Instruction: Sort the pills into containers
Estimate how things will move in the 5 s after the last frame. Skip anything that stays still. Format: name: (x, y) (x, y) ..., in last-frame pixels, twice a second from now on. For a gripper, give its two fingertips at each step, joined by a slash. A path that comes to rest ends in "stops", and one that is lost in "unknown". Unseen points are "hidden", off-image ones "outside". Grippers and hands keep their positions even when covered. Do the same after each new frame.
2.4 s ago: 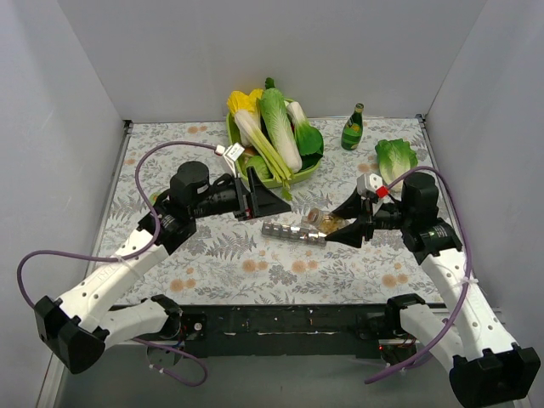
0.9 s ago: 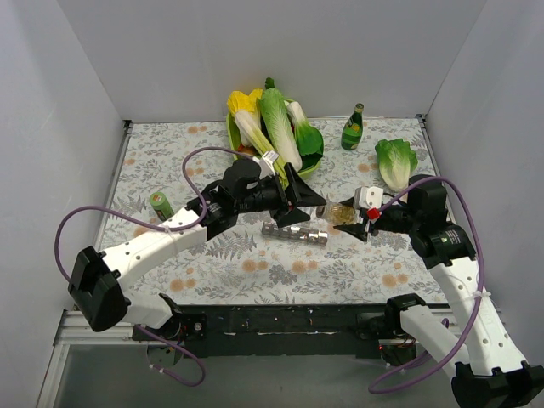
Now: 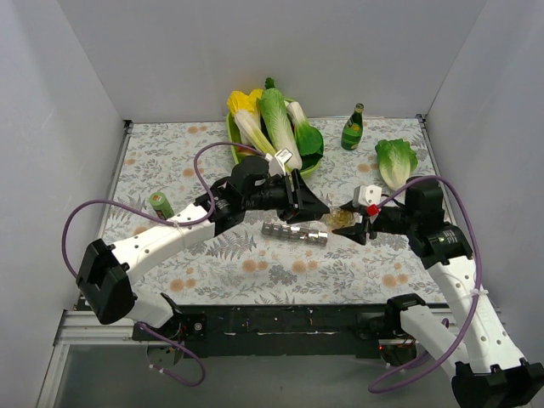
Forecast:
clear bottle of yellow pills: (337, 218) (326, 234) (324, 229) (327, 219) (329, 220) (329, 222) (327, 228) (324, 236) (325, 235) stops
robot's left gripper: (322, 216)/(329, 211) (314, 225)/(321, 229) (298, 197)/(318, 207) (290, 223)/(307, 208) (304, 224)/(318, 206) (316, 223)/(325, 214) (315, 227)/(323, 224) (319, 220)/(330, 233) (301, 209)/(319, 215) (308, 230)/(324, 225) (315, 231)/(325, 228)
robot's right gripper: (331, 229)/(335, 210) (322, 245)/(321, 229) (324, 247)/(321, 231) (327, 232)/(328, 213) (327, 233)/(329, 214) (327, 234)/(329, 215) (322, 241)/(323, 224) (322, 248)/(320, 235) (324, 243)/(323, 227) stops

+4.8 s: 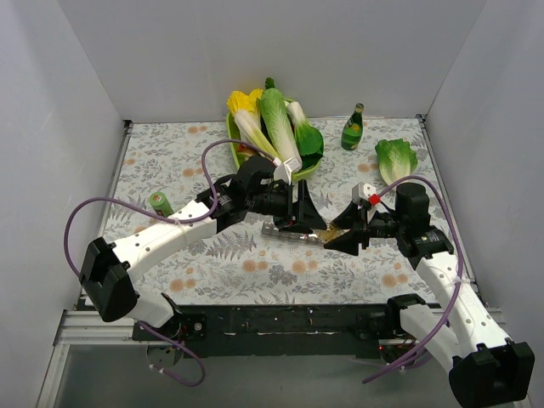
clear bottle of yellow pills: (327, 231) (327, 232) (327, 233) (325, 240) stops
robot's left gripper: (313, 231)/(326, 227) (315, 230)/(328, 226) (316, 230)/(325, 229) (315, 227)/(326, 236) (303, 216)/(319, 228) (309, 234)/(325, 234) (314, 235)/(322, 237) (319, 222)/(332, 239) (306, 221)/(322, 234) (310, 235)/(323, 240) (312, 239)/(319, 241)
robot's right gripper: (323, 243)/(324, 227) (323, 244)/(324, 227) (323, 245)/(325, 228) (321, 251)/(320, 236) stops

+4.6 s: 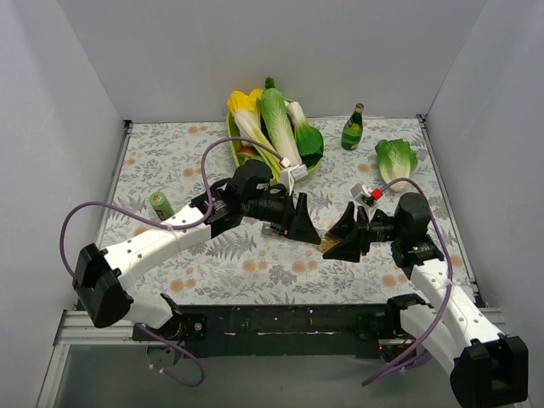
clear bottle of yellow pills: (325, 243) (326, 244) (304, 245) (242, 221) (184, 195) (180, 187) (177, 184) stops
robot's left gripper: (312, 238)/(321, 241) (312, 239)/(319, 241) (289, 242)/(298, 243) (217, 217)/(229, 215) (173, 194)/(185, 190) (170, 185)/(182, 181) (163, 184)/(185, 174) (176, 168)/(200, 159) (244, 223)/(253, 220) (266, 232)/(273, 228) (279, 230)/(283, 228)
robot's right gripper: (322, 253)/(319, 239) (323, 255)/(320, 241) (323, 260)/(320, 235) (333, 242)/(342, 216) (338, 245)/(350, 218) (340, 243)/(353, 216) (340, 242)/(352, 217) (328, 231)/(334, 212) (316, 222)/(319, 214) (312, 212)/(314, 209) (310, 213)/(310, 213)

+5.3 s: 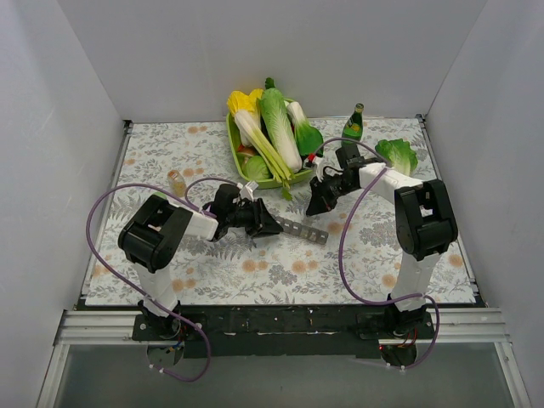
robot's left gripper: (279, 231)/(283, 229) (279, 224)/(284, 221) (279, 215)/(285, 213) (286, 221)/(290, 219) (291, 220)/(296, 218) (292, 222)/(296, 220) (292, 222)/(296, 220) (292, 222)/(296, 219) (291, 218)/(299, 213) (235, 160)/(256, 164) (162, 170)/(192, 171)
robot's right gripper: (306, 214)/(306, 214) (305, 215)/(305, 215) (305, 215)/(305, 215) (305, 216)/(305, 216) (306, 215)/(306, 215) (309, 217)/(309, 217) (305, 228)/(305, 228) (305, 234)/(305, 234) (307, 223)/(307, 222) (352, 191)/(370, 169) (389, 160)/(425, 146)

